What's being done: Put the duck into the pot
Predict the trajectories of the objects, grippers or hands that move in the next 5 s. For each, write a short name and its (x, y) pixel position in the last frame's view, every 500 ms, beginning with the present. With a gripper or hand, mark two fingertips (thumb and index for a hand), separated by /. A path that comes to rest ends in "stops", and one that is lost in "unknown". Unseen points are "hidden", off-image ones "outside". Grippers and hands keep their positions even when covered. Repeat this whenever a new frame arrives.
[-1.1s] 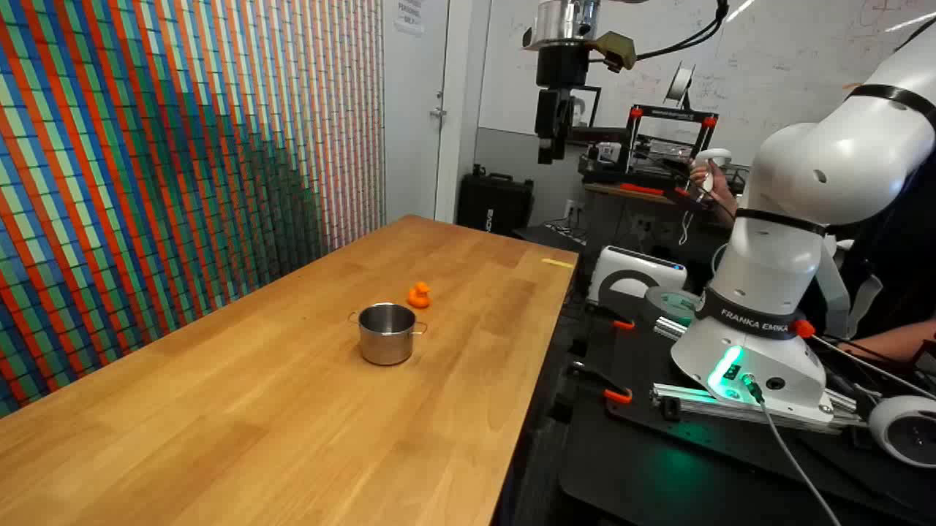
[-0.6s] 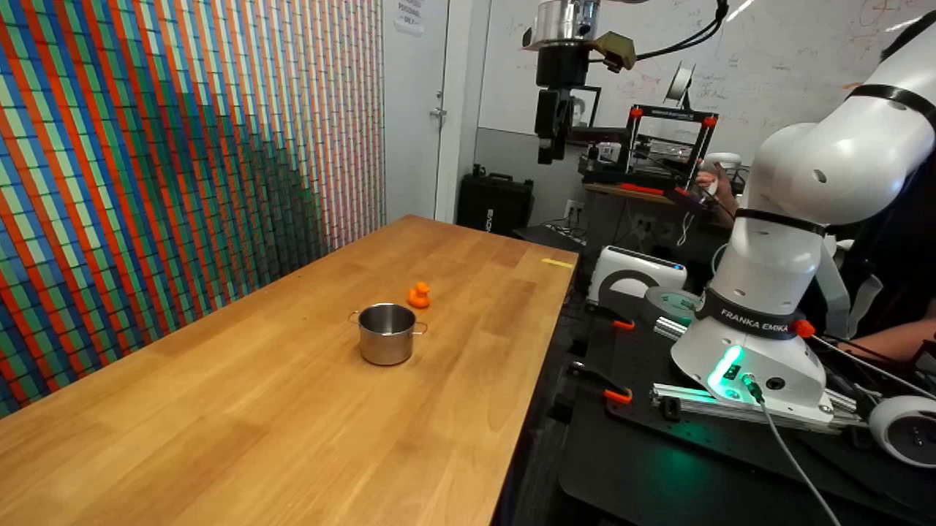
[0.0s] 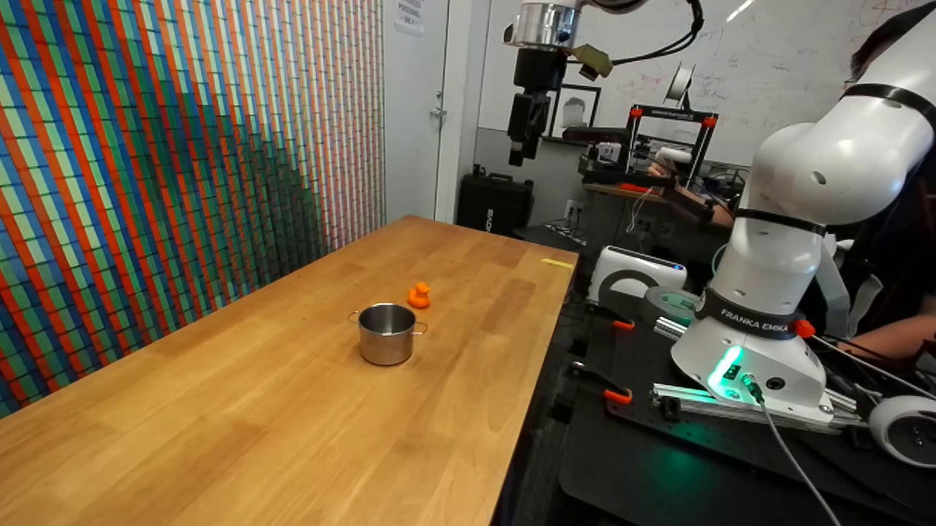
orange rubber duck: (418, 297) (418, 297) (418, 297) (418, 297) (418, 297) (420, 294) (415, 293) (410, 292) (405, 291) (393, 324) (391, 331)
operator's hand holding controller: (665, 159)/(651, 168) (624, 184)/(610, 195) (603, 203)/(590, 216) (592, 218)/(580, 233) (591, 226)/(579, 241) (596, 217)/(585, 229) (602, 212)/(588, 224) (607, 208)/(592, 220) (613, 203)/(595, 216) (614, 185)/(601, 198) (658, 161)/(645, 172)
gripper: (529, 158)/(516, 165) (484, 174)/(469, 186) (456, 224)/(439, 238) (440, 260)/(422, 277) (435, 279)/(416, 297) (425, 293)/(416, 301) (412, 279)/(402, 285) (408, 264)/(396, 267) (412, 295)/(399, 299) (402, 301)/(385, 308) (419, 244)/(396, 254)

